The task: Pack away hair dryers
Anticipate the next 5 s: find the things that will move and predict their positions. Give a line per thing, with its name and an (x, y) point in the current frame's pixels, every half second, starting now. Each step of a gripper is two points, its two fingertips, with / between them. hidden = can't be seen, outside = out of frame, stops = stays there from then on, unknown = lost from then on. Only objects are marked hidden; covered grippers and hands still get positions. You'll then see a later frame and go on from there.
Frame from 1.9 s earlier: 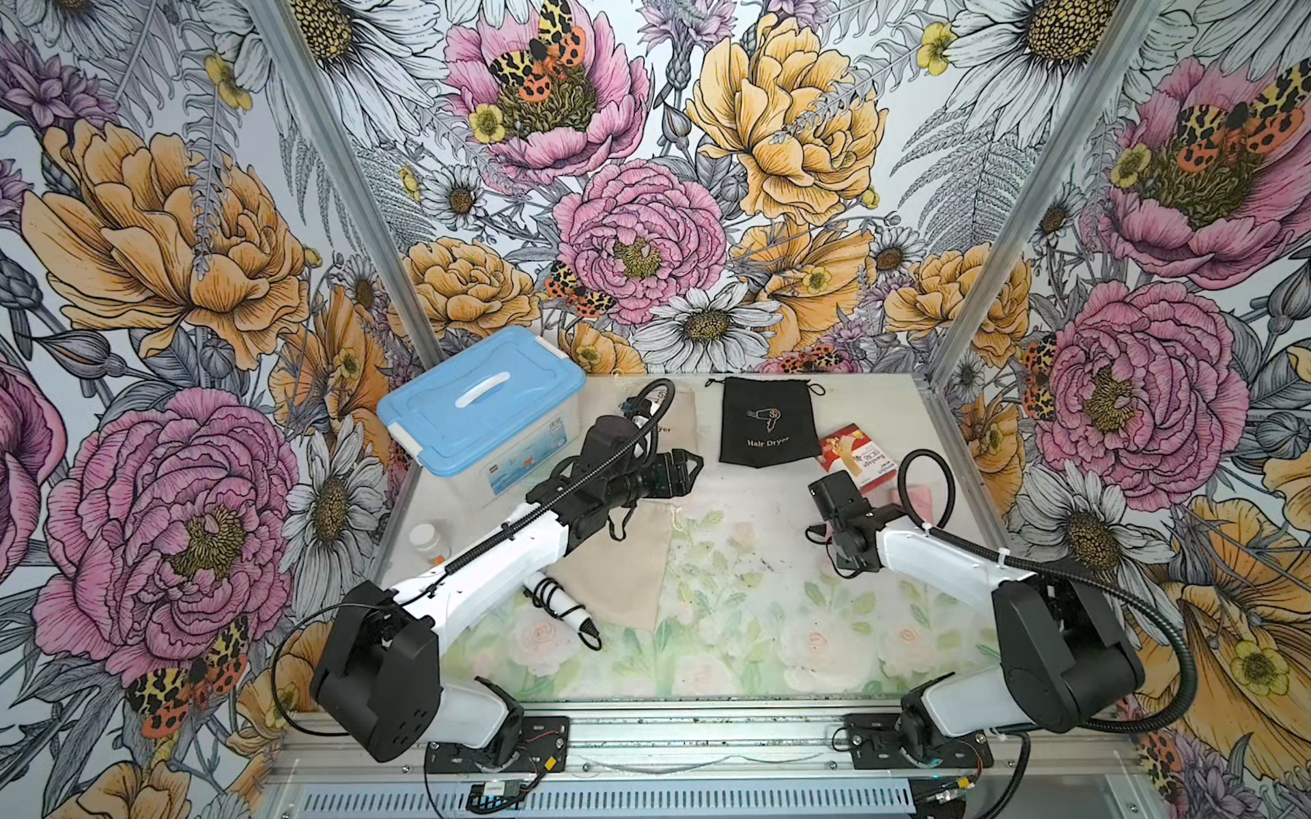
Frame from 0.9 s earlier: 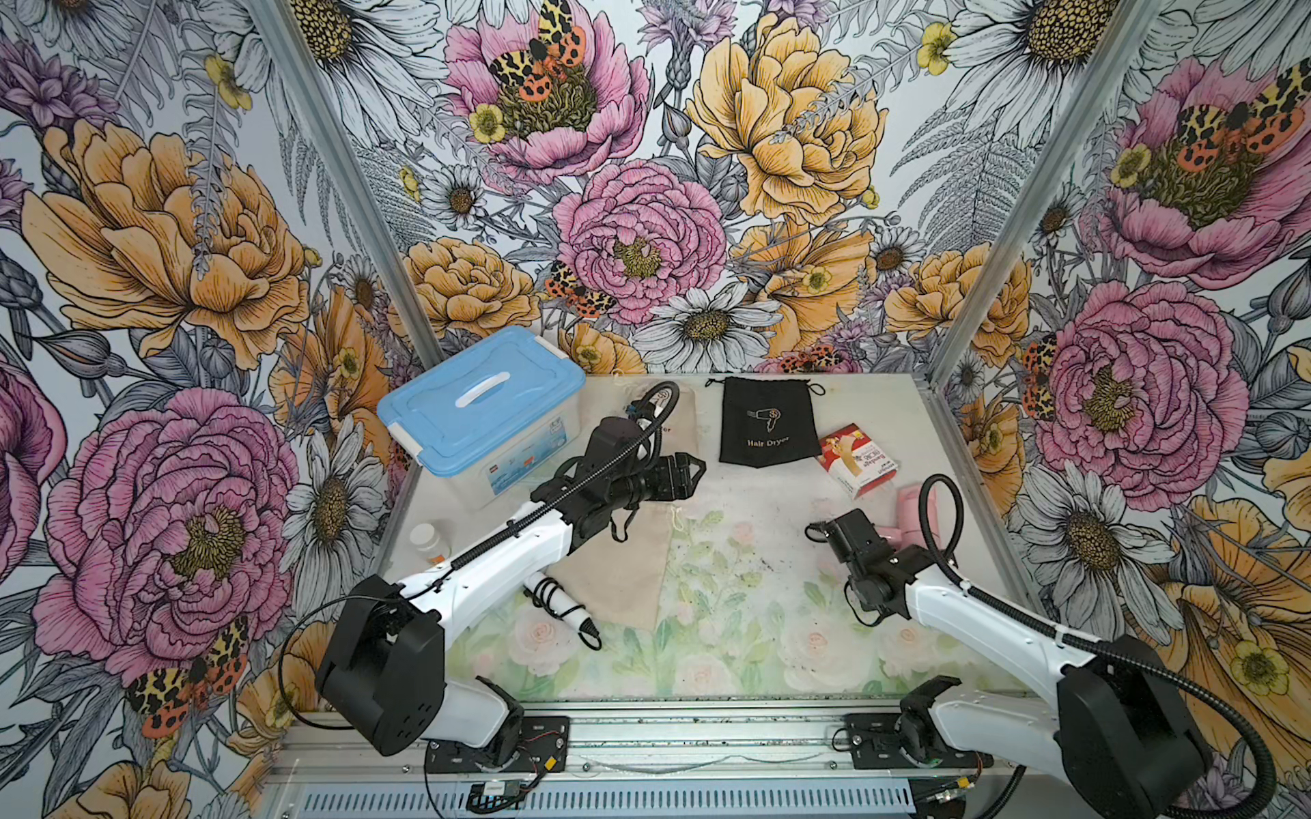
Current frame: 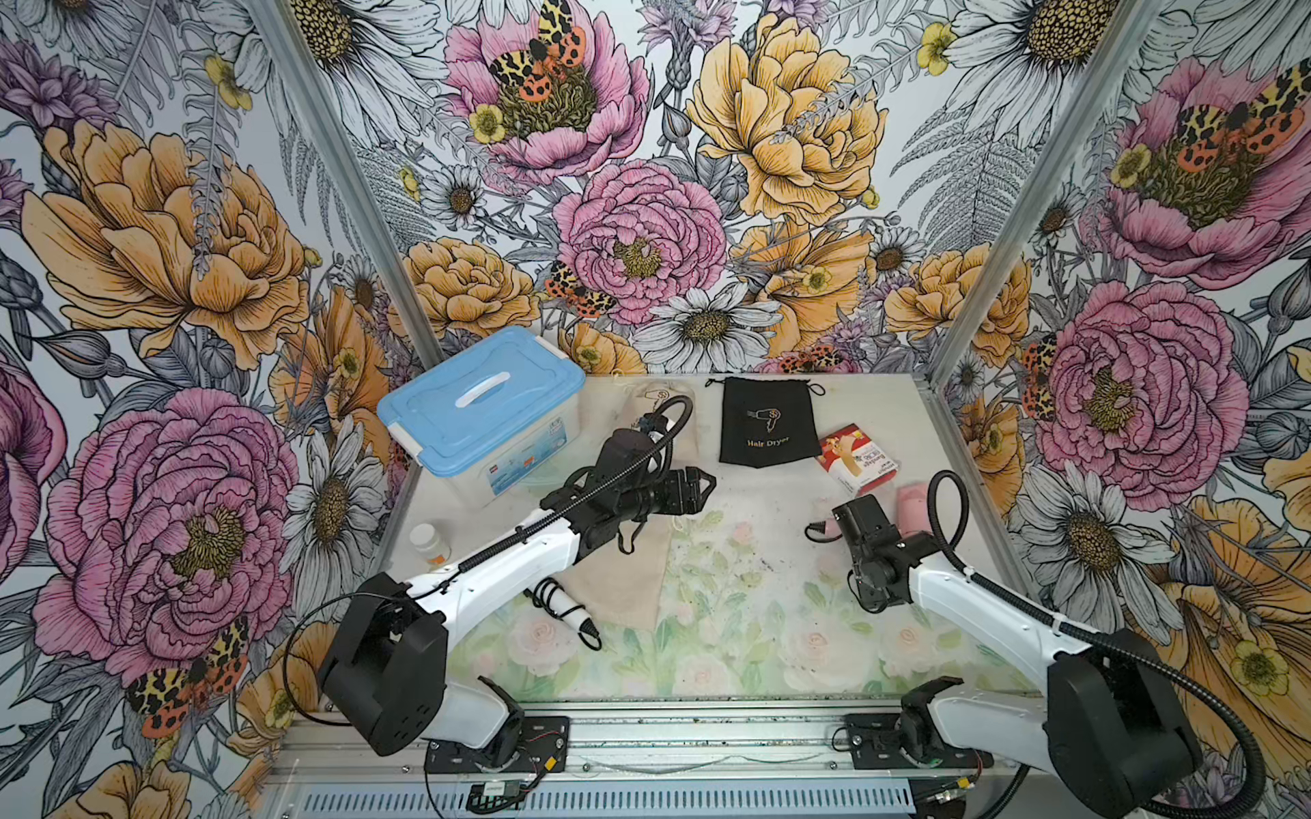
pink hair dryer: (901, 526) (901, 526) (901, 525) (900, 519) (875, 507) (775, 510) (726, 516) (726, 521) (727, 522) (726, 524) (720, 500)
left gripper: (717, 479)/(703, 506) (717, 480)/(703, 507) (717, 481)/(702, 507) (715, 479)/(701, 506) (706, 474)/(692, 501) (663, 448)/(651, 477) (642, 440)/(632, 468) (643, 447)/(633, 475) (650, 455)/(640, 482) (655, 450)/(644, 477) (659, 435)/(642, 460)
right gripper: (869, 598)/(887, 604) (858, 576)/(886, 581) (855, 559)/(889, 561) (864, 550)/(897, 553) (862, 547)/(881, 552) (779, 540)/(800, 538) (743, 546)/(765, 540) (743, 554)/(766, 548) (747, 558)/(769, 552) (748, 561)/(770, 553) (744, 532)/(765, 522)

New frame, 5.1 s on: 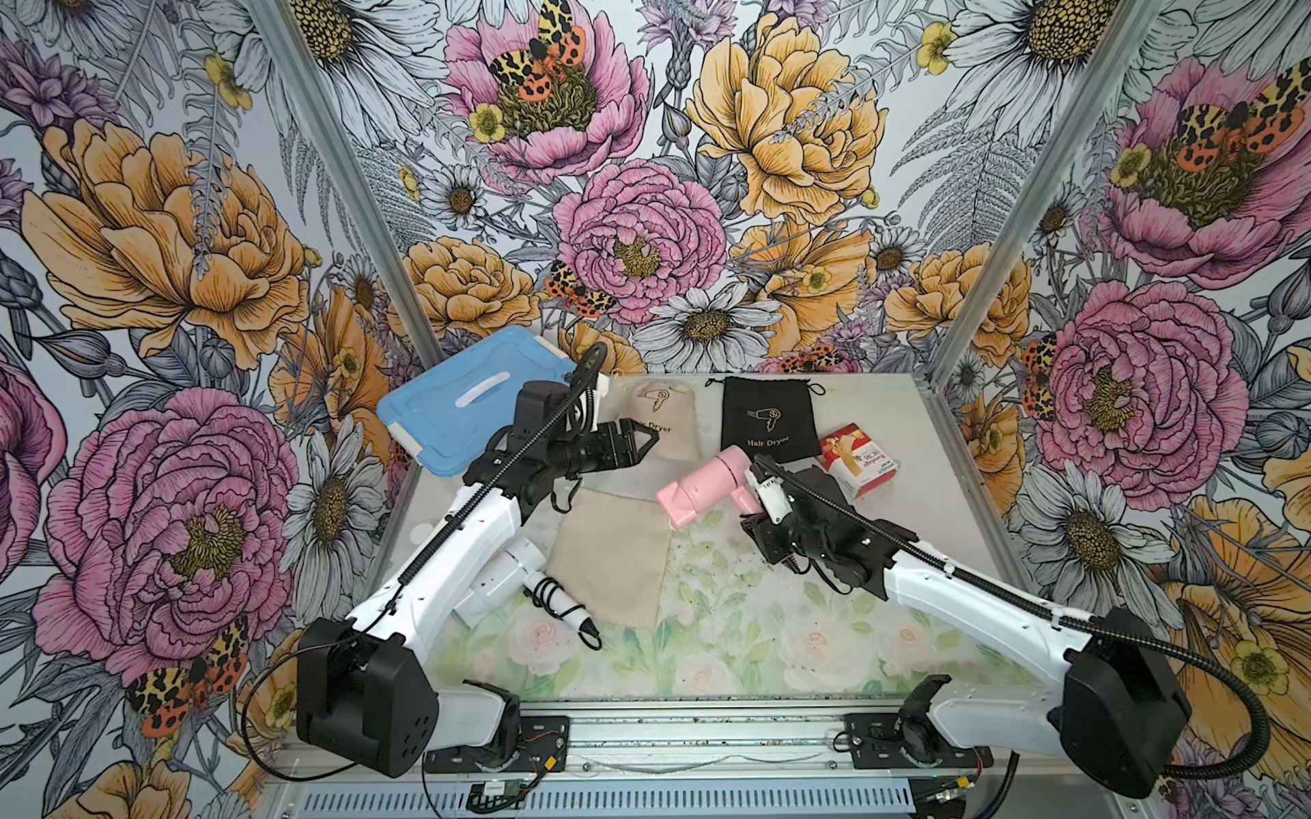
pink hair dryer: (719, 493) (688, 465) (679, 461) (670, 461) (666, 459) (667, 460) (669, 444) (676, 429) (686, 431) (688, 434) (695, 441)
left gripper: (660, 432)/(641, 457) (678, 428)/(672, 438) (687, 434)/(681, 443) (693, 444)/(687, 454) (698, 441)/(692, 452) (700, 440)/(694, 450) (701, 421)/(693, 432) (707, 401)/(697, 416) (717, 402)/(705, 419) stops
right gripper: (744, 524)/(764, 514) (723, 489)/(742, 475) (714, 481)/(732, 467) (708, 476)/(725, 462) (705, 473)/(721, 459) (706, 475)/(723, 460) (700, 454)/(717, 441) (697, 437)/(713, 426) (706, 437)/(721, 427) (742, 459)/(754, 445) (743, 463)/(757, 451)

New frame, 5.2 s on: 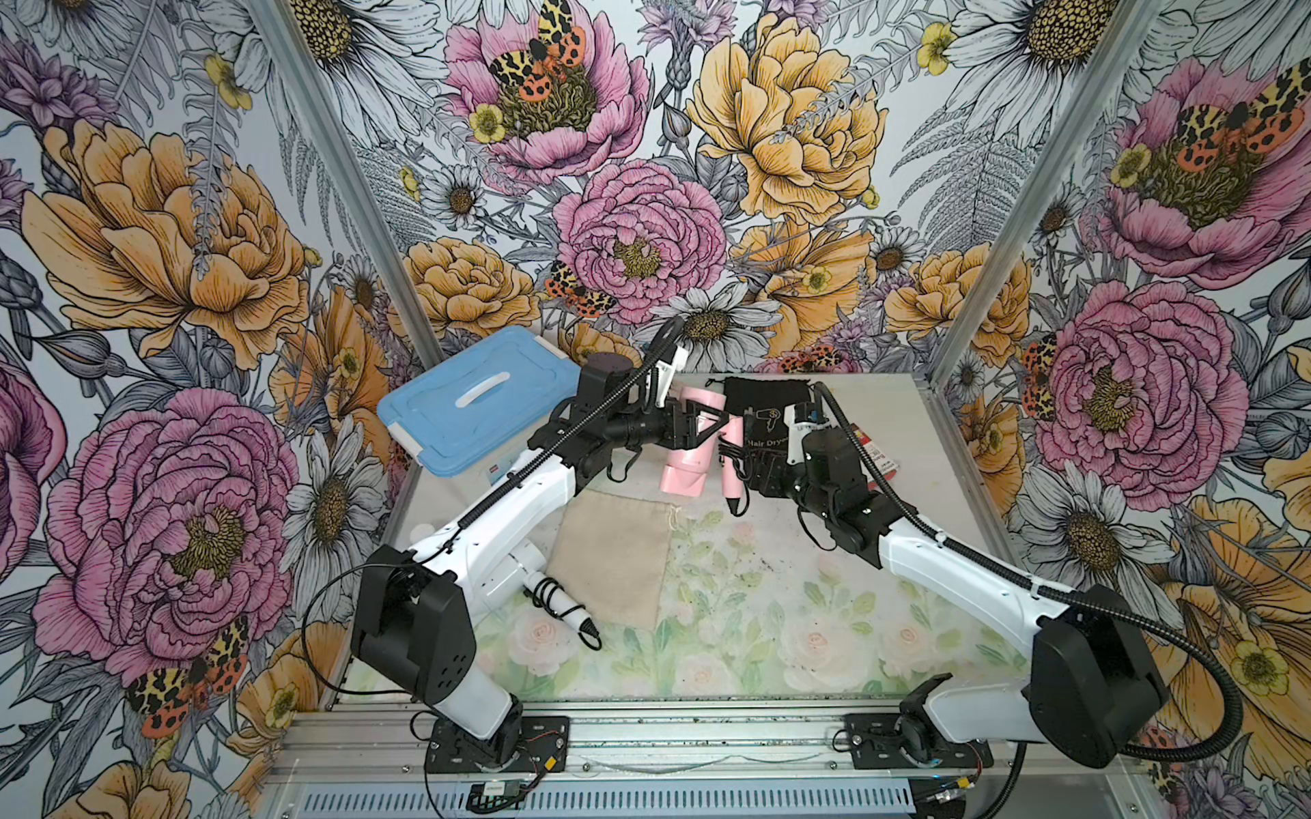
pink hair dryer: (701, 444) (691, 440) (687, 439) (685, 437) (689, 434) (694, 422) (703, 407) (713, 405) (722, 403) (754, 417) (800, 448)
left gripper: (729, 414)/(717, 430) (720, 412)/(708, 428) (716, 410)/(703, 426) (713, 408)/(701, 424) (718, 405)/(705, 421) (719, 390)/(708, 406) (724, 371)/(713, 385) (735, 368)/(723, 382) (721, 367)/(709, 383) (690, 385)/(678, 404) (673, 441)/(668, 467)
right gripper: (725, 455)/(742, 446) (710, 448)/(729, 440) (705, 445)/(724, 439) (701, 443)/(720, 438) (709, 443)/(727, 437) (722, 447)/(738, 436) (732, 437)/(744, 425) (729, 415)/(742, 405) (738, 413)/(750, 403) (767, 424)/(780, 415) (808, 451)/(822, 443)

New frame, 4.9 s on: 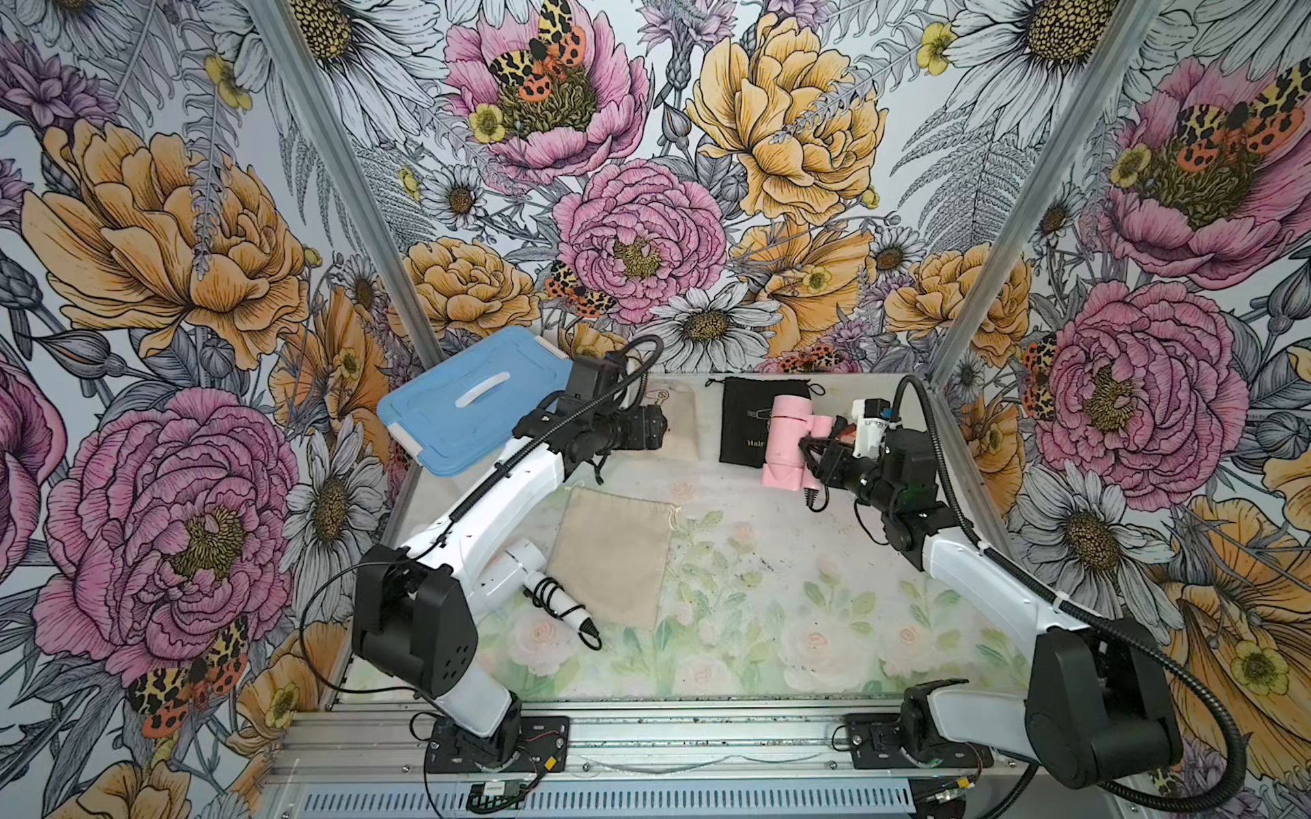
pink hair dryer: (795, 444) (807, 455) (806, 462) (803, 465) (798, 465) (802, 465) (811, 465) (818, 467) (821, 475) (803, 503) (770, 535)
plain beige drawstring bag: (610, 555) (610, 555) (610, 555) (610, 555) (610, 555) (614, 549) (621, 540) (639, 517) (680, 463) (679, 504) (675, 505)
left gripper: (666, 418)/(662, 440) (678, 477)/(668, 506) (659, 484)/(639, 507) (644, 495)/(623, 513) (630, 508)/(615, 523) (634, 501)/(621, 513) (646, 485)/(634, 495) (661, 465)/(651, 474) (684, 436)/(676, 444) (706, 485)/(697, 493) (703, 482)/(695, 491)
right gripper: (803, 448)/(817, 440) (815, 457)/(829, 450) (814, 464)/(828, 456) (811, 467)/(826, 459) (808, 469)/(822, 460) (812, 469)/(826, 461) (820, 469)/(834, 462) (827, 471)/(841, 465) (830, 479)/(844, 473) (813, 502)/(828, 495) (778, 533)/(794, 524)

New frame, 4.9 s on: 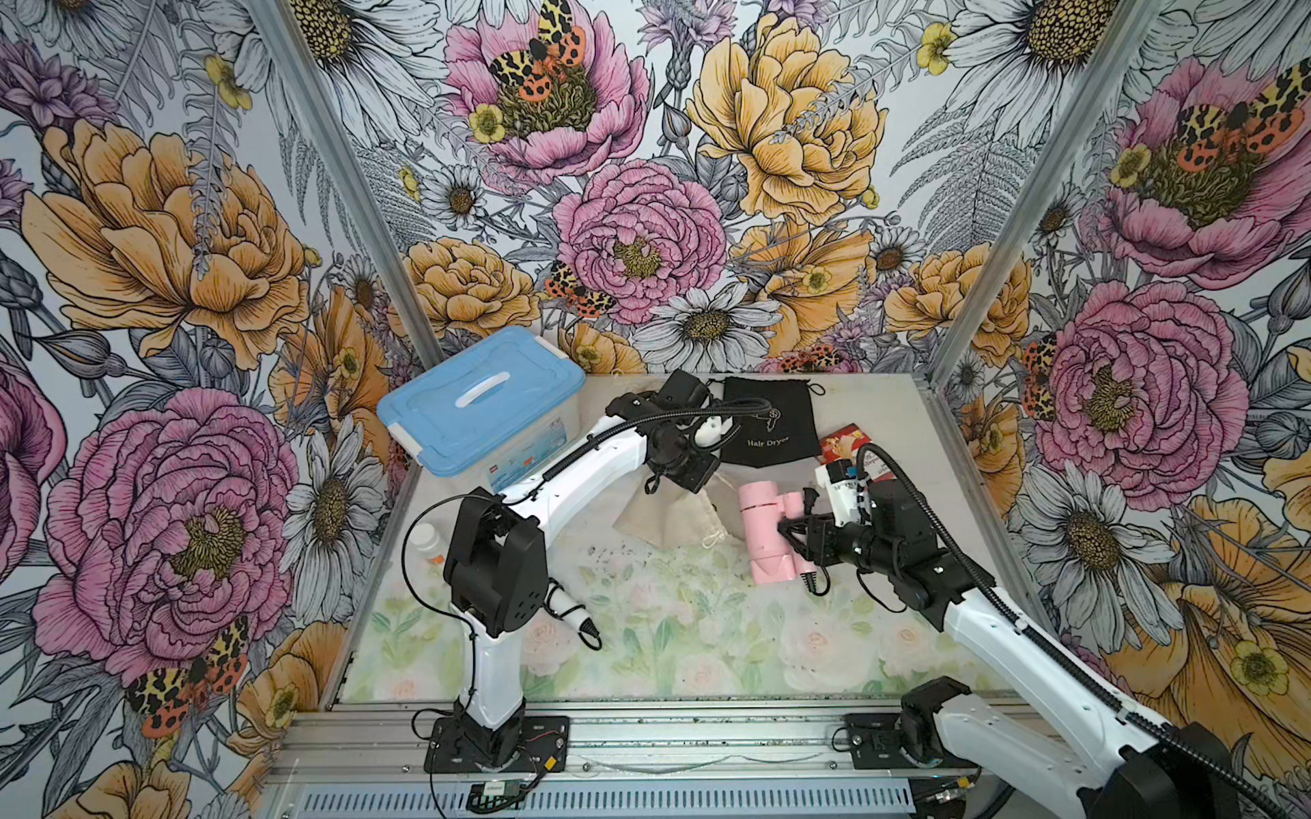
pink hair dryer: (772, 532) (756, 553) (752, 553) (744, 546) (744, 535) (750, 522) (758, 515) (756, 528) (746, 537) (749, 528) (751, 520)
plain beige drawstring bag: (676, 506) (670, 502) (674, 495) (683, 493) (687, 492) (690, 494) (699, 494) (703, 489) (710, 490) stops
left gripper: (703, 483)/(694, 491) (709, 477)/(701, 485) (717, 471)/(709, 479) (726, 472)/(718, 481) (733, 473)/(725, 481) (738, 474)/(730, 482) (745, 474)/(737, 483) (754, 469)/(746, 477) (756, 476)/(747, 484) (754, 482)/(746, 490) (752, 488)/(744, 496)
right gripper: (780, 530)/(797, 522) (762, 549)/(778, 538) (756, 549)/(772, 538) (749, 540)/(765, 530) (746, 529)/(762, 519) (750, 515)/(765, 507) (759, 508)/(774, 499) (755, 522)/(770, 513) (748, 530)/(765, 522) (751, 520)/(767, 512) (753, 510)/(770, 502)

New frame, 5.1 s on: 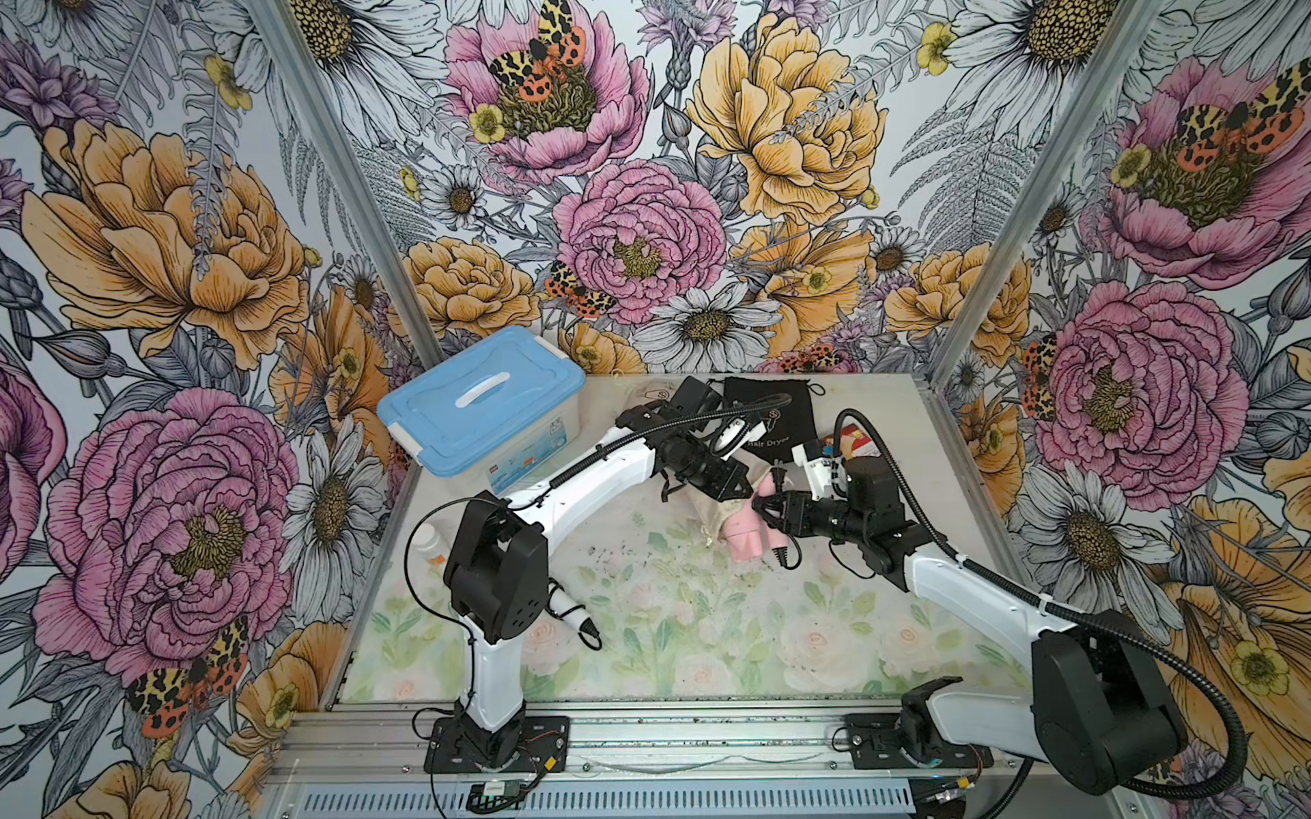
left gripper: (752, 489)/(744, 498) (756, 489)/(748, 498) (761, 478)/(753, 486) (772, 466)/(764, 474) (774, 464)/(765, 472) (780, 469)/(772, 477) (780, 471)/(772, 479) (780, 473)/(771, 481) (774, 474)/(765, 482) (761, 478)/(753, 486) (758, 479)/(750, 487)

